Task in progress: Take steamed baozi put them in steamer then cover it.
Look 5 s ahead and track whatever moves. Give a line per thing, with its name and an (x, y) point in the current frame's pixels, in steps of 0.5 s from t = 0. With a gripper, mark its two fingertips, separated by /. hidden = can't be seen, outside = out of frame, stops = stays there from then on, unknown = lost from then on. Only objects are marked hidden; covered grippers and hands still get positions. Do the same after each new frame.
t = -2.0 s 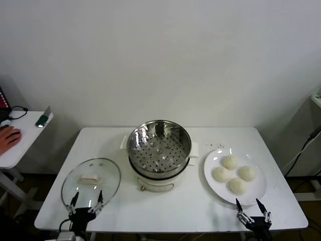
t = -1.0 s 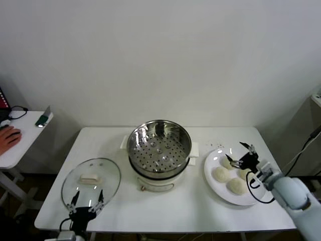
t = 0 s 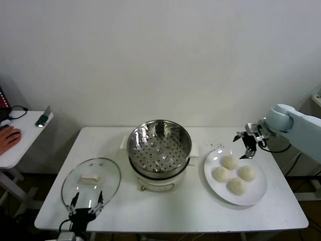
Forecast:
white steamed bun: (230, 162) (230, 162) (230, 162) (229, 162) (229, 153) (216, 131) (193, 125) (168, 136) (163, 137) (162, 137) (160, 137)
robot's right gripper: (236, 145)/(243, 162) (234, 151)/(240, 167) (231, 155)/(237, 170) (230, 156)/(235, 169) (230, 150)/(235, 161) (210, 118)/(221, 129) (177, 128)/(192, 134) (162, 135)/(176, 138) (159, 135)/(172, 138) (157, 135)/(171, 138) (157, 129)/(174, 133)

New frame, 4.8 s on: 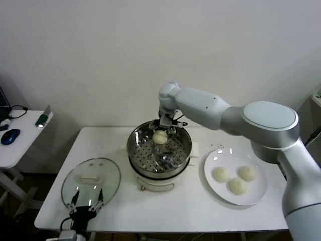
white steamed bun: (221, 174) (221, 174) (221, 174) (221, 174) (221, 174) (221, 174) (220, 174) (221, 173) (204, 150) (188, 126) (167, 127)
robot's right gripper: (154, 133)/(171, 137) (166, 119)/(183, 127) (211, 125)/(222, 141) (227, 151)/(233, 168) (226, 161)/(231, 179) (223, 165)/(227, 182) (222, 167)/(226, 182) (222, 168)/(226, 180) (222, 144)/(227, 156) (194, 112)/(198, 126) (158, 124)/(162, 138)

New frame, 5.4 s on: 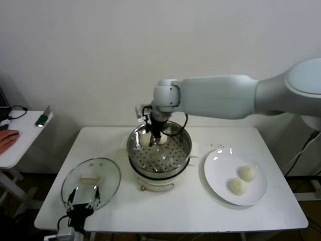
white steamed bun: (147, 140) (144, 148) stops
white steamed bun: (238, 186) (238, 186) (238, 186) (238, 186) (238, 186) (238, 186) (238, 186) (237, 185) (236, 185) (234, 168) (205, 151)
robot's right gripper: (148, 136)/(152, 149) (145, 141)/(148, 153) (146, 140)/(149, 155) (152, 131)/(155, 149) (200, 127)/(205, 144) (238, 154)/(245, 172) (242, 171)/(248, 190) (240, 176)/(245, 194) (238, 179)/(241, 193) (233, 160)/(240, 174) (198, 119)/(211, 130)

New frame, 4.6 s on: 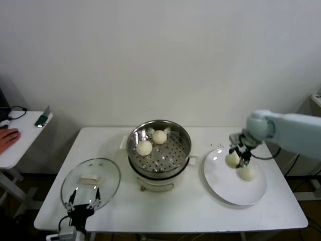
white steamed bun: (233, 160) (198, 149) (173, 149) (163, 162) (158, 164) stops
robot's right gripper: (230, 150)/(237, 163) (188, 121)/(203, 131) (166, 153)/(183, 155) (156, 162)/(172, 163) (152, 165)/(168, 165) (153, 149)/(173, 151) (203, 122)/(219, 136) (242, 144)/(251, 161) (247, 158)/(255, 175) (249, 165)/(256, 181) (249, 167)/(255, 182)

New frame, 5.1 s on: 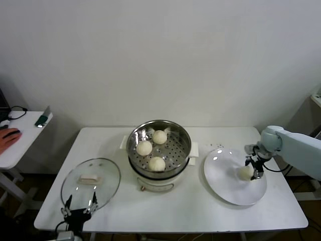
white steamed bun: (247, 173) (246, 163) (226, 133) (186, 128) (181, 136) (177, 144) (175, 149) stops
robot's left gripper: (72, 193)/(95, 190) (73, 193)/(96, 189) (75, 191)/(97, 188) (73, 190)/(96, 186) (73, 190)/(96, 187) (73, 190)/(95, 187) (73, 190)/(95, 187) (73, 190)/(95, 187) (72, 188)/(94, 185) (70, 183)/(93, 181) (63, 180)/(87, 179)
robot's right gripper: (249, 167)/(254, 181) (248, 160)/(253, 173) (228, 125)/(234, 138) (186, 122)/(192, 137) (176, 133)/(180, 147) (177, 140)/(181, 153) (177, 140)/(182, 155) (175, 132)/(180, 149) (168, 98)/(163, 116) (204, 88)/(189, 100) (236, 117)/(218, 124)

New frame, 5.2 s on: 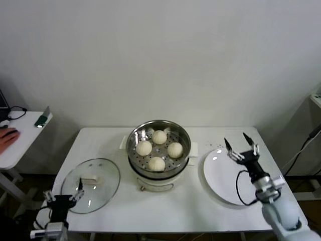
glass lid with white handle: (91, 186) (91, 186) (91, 186) (91, 186) (91, 186) (91, 186) (90, 185) (90, 185) (79, 169) (88, 155) (99, 145)
robot's left gripper: (57, 176)/(82, 176) (39, 165)/(63, 171) (56, 173)/(68, 181) (71, 173)/(79, 183) (81, 170)/(87, 180) (83, 166)/(89, 176) (86, 169)/(88, 173) (87, 171)/(87, 172) (76, 158)/(76, 159) (69, 134)/(70, 135) (95, 127)/(95, 128)
robot's right gripper: (242, 136)/(223, 141) (247, 172)/(228, 174) (249, 183)/(229, 184) (250, 187)/(229, 188) (251, 187)/(230, 188) (251, 187)/(230, 188) (247, 188)/(226, 189) (247, 186)/(226, 188) (247, 186)/(226, 188) (244, 186)/(223, 188) (243, 184)/(222, 186)

